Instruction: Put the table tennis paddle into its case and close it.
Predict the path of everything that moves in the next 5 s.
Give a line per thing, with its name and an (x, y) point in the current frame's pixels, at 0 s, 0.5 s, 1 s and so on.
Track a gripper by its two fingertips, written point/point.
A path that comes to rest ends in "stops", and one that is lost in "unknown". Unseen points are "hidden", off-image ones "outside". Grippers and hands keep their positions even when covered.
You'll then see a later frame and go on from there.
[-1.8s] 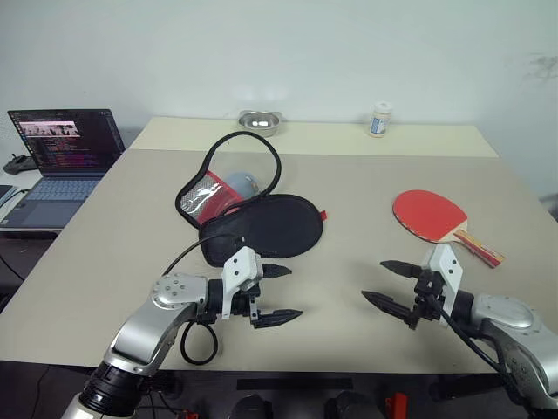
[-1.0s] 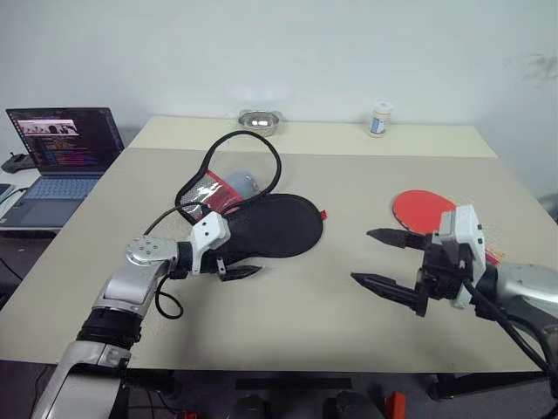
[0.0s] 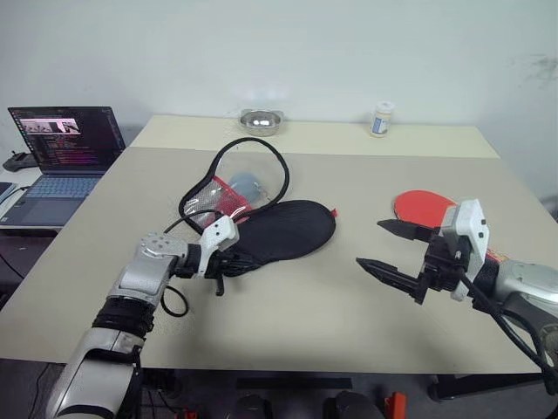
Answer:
red table tennis paddle: (438, 222) (438, 222) (438, 222) (438, 222) (433, 220) (427, 218) (427, 218) (429, 219) (431, 219) (425, 217) (419, 215)
red and black paddle case: (255, 209) (274, 215) (293, 221) (303, 224) (298, 224) (295, 225) (301, 230) (308, 237) (308, 238) (303, 238) (298, 237)
blue and white plush zipper charm: (245, 188) (253, 191) (261, 194) (265, 196) (259, 196) (255, 197) (257, 200) (261, 203) (262, 203) (258, 203) (253, 203)
left gripper: (260, 260)/(261, 264) (266, 249)/(268, 264) (271, 238)/(275, 263) (275, 227)/(281, 261) (276, 222)/(282, 257) (279, 224)/(283, 259) (284, 229)/(287, 263) (286, 232)/(290, 266) (290, 234)/(293, 267) (297, 232)/(299, 267) (304, 230)/(304, 266)
right gripper: (377, 223)/(356, 259) (378, 237)/(355, 266) (379, 251)/(354, 272) (369, 255)/(345, 273) (345, 251)/(329, 267) (337, 257)/(330, 264) (353, 257)/(350, 261) (387, 232)/(376, 243) (443, 203)/(417, 213) (448, 216)/(426, 226) (453, 229)/(435, 239)

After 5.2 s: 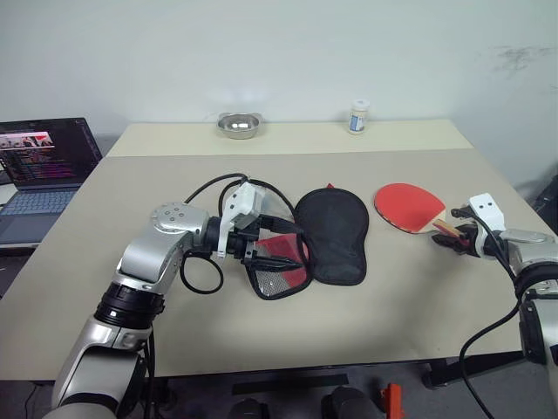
red table tennis paddle: (418, 214) (424, 212) (433, 217) (428, 216) (425, 214) (414, 206) (356, 211) (347, 219) (344, 220) stops
red and black paddle case: (296, 237) (298, 238) (307, 238) (305, 237) (303, 237) (304, 237) (308, 237) (306, 237) stops
blue and white plush zipper charm: (251, 203) (253, 203) (262, 202) (260, 202) (260, 202) (260, 202) (263, 201) (261, 201) stops
left gripper: (304, 230)/(303, 265) (304, 228)/(304, 262) (309, 229)/(309, 263) (310, 230)/(310, 263) (307, 230)/(308, 264) (299, 229)/(301, 263) (284, 224)/(288, 257) (284, 222)/(288, 254) (283, 222)/(288, 253) (275, 226)/(280, 257) (272, 225)/(277, 256)
right gripper: (448, 227)/(432, 237) (449, 233)/(437, 239) (460, 249)/(440, 257) (448, 239)/(426, 247) (441, 232)/(427, 236) (430, 228)/(418, 230) (371, 235)/(358, 237) (358, 241)/(347, 243) (355, 243)/(342, 245) (360, 229)/(333, 233) (357, 242)/(335, 251)

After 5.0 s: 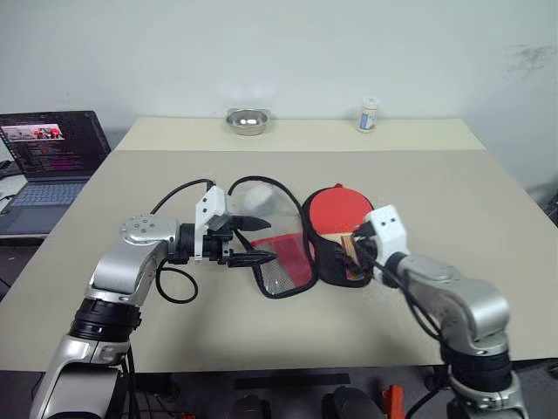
red table tennis paddle: (342, 221) (345, 222) (340, 225) (340, 228) (338, 228) (345, 228) (349, 228) (344, 228) (345, 228) (339, 227) (332, 228)
red and black paddle case: (303, 237) (305, 237) (303, 239) (303, 240) (299, 240) (307, 239) (327, 235) (343, 237) (344, 237) (338, 236) (332, 236)
blue and white plush zipper charm: (258, 201) (261, 201) (261, 201) (261, 201) (258, 201) (266, 200) (269, 198) hidden (267, 198) (262, 199) (257, 201)
left gripper: (272, 225)/(277, 256) (273, 225)/(279, 257) (275, 226)/(280, 257) (277, 226)/(282, 257) (242, 220)/(252, 250) (206, 250)/(208, 253) (296, 229)/(296, 233) (327, 223)/(327, 226) (293, 214)/(293, 216) (292, 215)/(292, 217) (278, 235)/(278, 237)
right gripper: (357, 242)/(335, 251) (354, 246)/(336, 255) (353, 247)/(338, 253) (354, 250)/(334, 259) (378, 208)/(352, 236) (391, 224)/(378, 266) (403, 221)/(386, 262) (421, 217)/(396, 243) (391, 238)/(364, 247) (375, 242)/(356, 248) (357, 246)/(350, 250)

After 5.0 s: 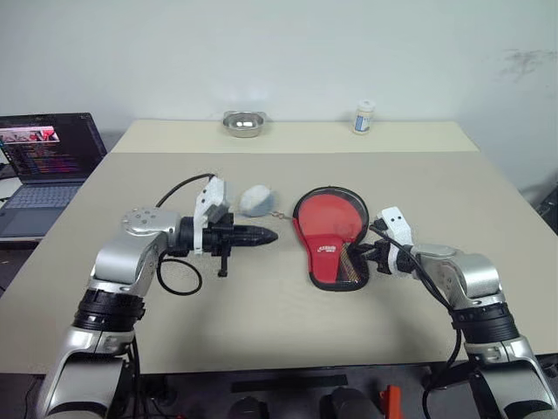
red table tennis paddle: (332, 228) (306, 255) (326, 274) stops
red and black paddle case: (332, 236) (306, 267) (326, 292) stops
blue and white plush zipper charm: (257, 201) (260, 200) (266, 223) (266, 225) (262, 226) (266, 225) (265, 225) (263, 225) (266, 225) hidden hidden
left gripper: (278, 235)/(278, 237) (283, 272)/(282, 276) (285, 285)/(284, 290) (286, 286)/(285, 289) (284, 269)/(284, 275) (268, 222)/(274, 238) (259, 204)/(274, 229) (262, 213)/(276, 233) (267, 216)/(276, 229) (303, 217)/(308, 224) (346, 213)/(350, 219)
right gripper: (357, 246)/(350, 250) (321, 280)/(315, 285) (346, 306)/(341, 311) (364, 292)/(356, 300) (369, 248)/(349, 275) (321, 252)/(301, 277) (323, 252)/(302, 274) (330, 251)/(308, 267) (330, 251)/(309, 267) (328, 255)/(308, 272) (327, 260)/(306, 279)

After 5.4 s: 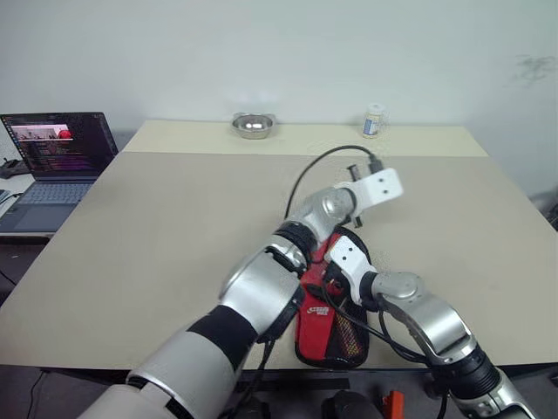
red table tennis paddle: (330, 273) (328, 275) (329, 275) (331, 274) (330, 274) (331, 274) (331, 274) (333, 275) (342, 277) (353, 282) (361, 288)
red and black paddle case: (328, 293) (326, 294) (328, 294) (330, 293) (329, 293) (331, 292) (331, 292) (333, 293) (341, 295) (351, 299) (358, 307)
blue and white plush zipper charm: hidden hidden hidden (367, 223) (364, 222) (366, 222) (364, 223) (370, 223) (400, 230) (429, 272) (429, 332)
left gripper: (381, 209)/(384, 215) (391, 210)/(394, 216) (374, 189)/(384, 205) (343, 163)/(359, 185) (330, 220)/(341, 247) (335, 245)/(344, 274) (335, 246)/(345, 275) (338, 247)/(348, 276) (346, 249)/(357, 277) (356, 253)/(366, 281) (364, 260)/(373, 290)
right gripper: (325, 264)/(305, 285) (322, 266)/(302, 286) (334, 264)/(312, 285) (355, 261)/(329, 284) (410, 222)/(380, 247) (387, 204)/(364, 228) (361, 210)/(348, 228) (361, 216)/(356, 222) (393, 222)/(388, 228) (428, 264)/(422, 269) (431, 330)/(424, 340)

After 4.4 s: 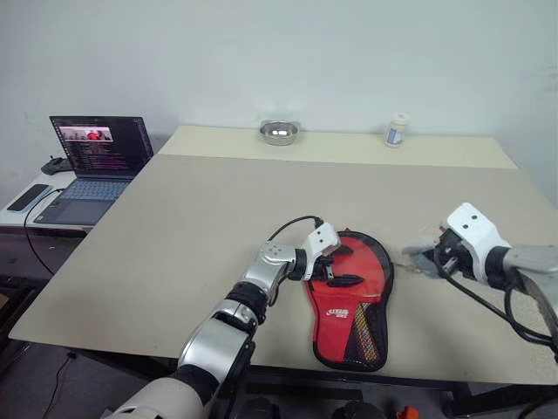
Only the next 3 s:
red table tennis paddle: (351, 280) (360, 287) (364, 292) (364, 292) (364, 292) (361, 289) (360, 287)
red and black paddle case: (350, 298) (357, 306) (361, 312) (361, 312) (362, 312) (358, 310) (357, 308)
blue and white plush zipper charm: (429, 259) (431, 323) (422, 369) (412, 378) (403, 386) (388, 405) (375, 407)
left gripper: (354, 251)/(364, 279) (363, 259)/(372, 289) (368, 264)/(378, 294) (368, 264)/(378, 295) (369, 264)/(379, 295) (363, 263)/(371, 294) (321, 253)/(328, 285)
right gripper: (427, 250)/(422, 255) (431, 321)/(425, 327) (432, 368)/(423, 388) (421, 368)/(413, 396) (410, 368)/(404, 403) (430, 298)/(413, 334) (424, 247)/(403, 274)

